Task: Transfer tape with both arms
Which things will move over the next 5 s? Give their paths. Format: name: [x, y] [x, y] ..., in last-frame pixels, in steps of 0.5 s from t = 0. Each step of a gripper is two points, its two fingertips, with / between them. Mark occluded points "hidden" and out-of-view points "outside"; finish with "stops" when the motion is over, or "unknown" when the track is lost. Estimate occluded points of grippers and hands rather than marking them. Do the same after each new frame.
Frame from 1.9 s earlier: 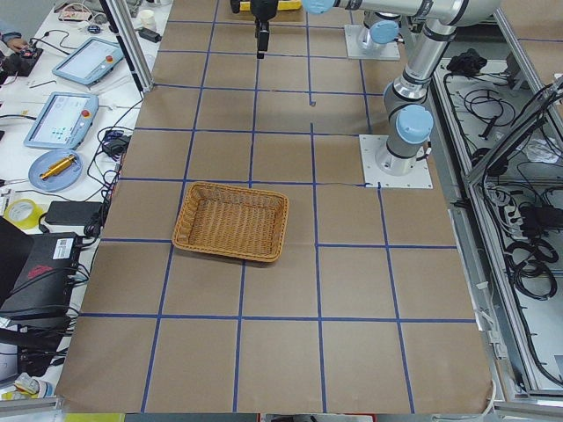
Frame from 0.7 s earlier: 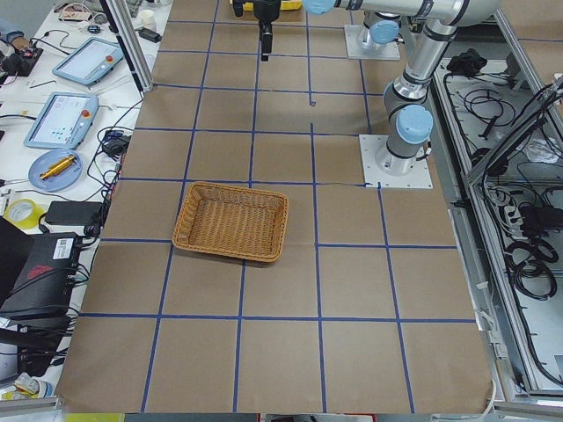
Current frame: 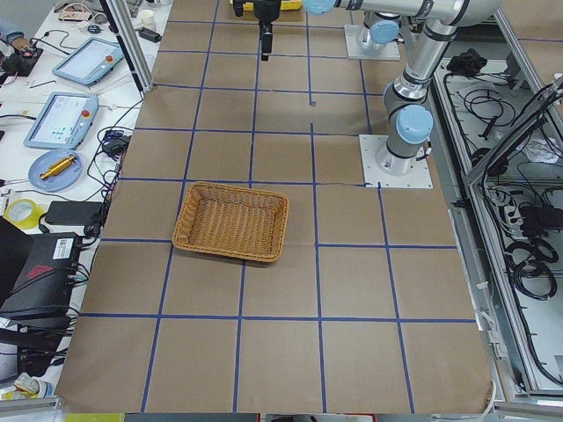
robot's right gripper: outside outside outside outside outside outside outside [265, 3]/outside outside outside outside

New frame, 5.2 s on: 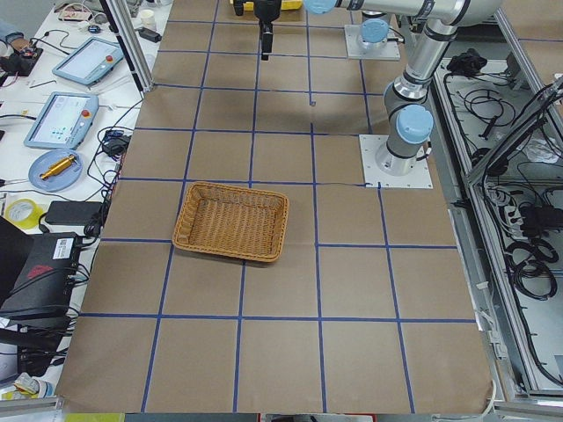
yellow tape roll: hidden [252, 29] [250, 55] [248, 82] [247, 86] [247, 86] [247, 86] [247, 86] [247, 86] [242, 88] [233, 90]
robot's left gripper: [264, 61]/[262, 42] [264, 61]/[262, 42] [265, 62]/[263, 43] [265, 62]/[263, 43] [265, 61]/[263, 43] [264, 60]/[260, 41] [251, 64]/[248, 45] [244, 83]/[243, 65] [245, 95]/[244, 80] [245, 98]/[244, 88] [239, 88]/[238, 84]
robot's right gripper: outside [237, 40]/[240, 38] [237, 80]/[240, 78] [239, 91]/[242, 89] [232, 76]/[246, 68] [236, 35]/[245, 24] [244, 24]/[250, 12] [239, 21]/[245, 11] [240, 16]/[243, 5] outside outside

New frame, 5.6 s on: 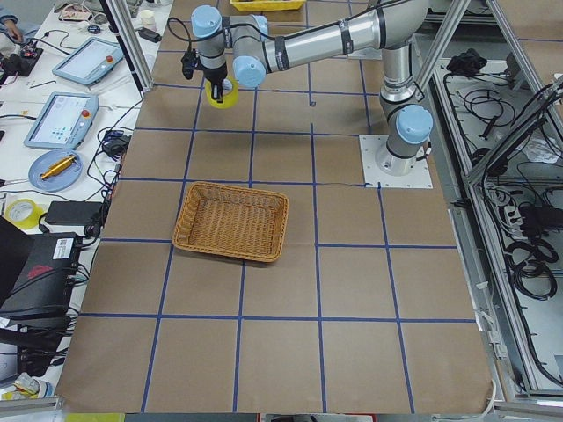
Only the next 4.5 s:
yellow tape roll: [222, 92] [226, 144] [231, 195] [231, 207] [231, 215] stops
robot's left gripper: [221, 103]/[221, 98] [221, 159]/[223, 154] [223, 206]/[225, 201] [225, 219]/[228, 213] [218, 216]/[228, 194] [226, 142]/[232, 121] [249, 76]/[249, 58] [262, 55]/[262, 39] [261, 63]/[261, 44] [263, 64]/[262, 45]

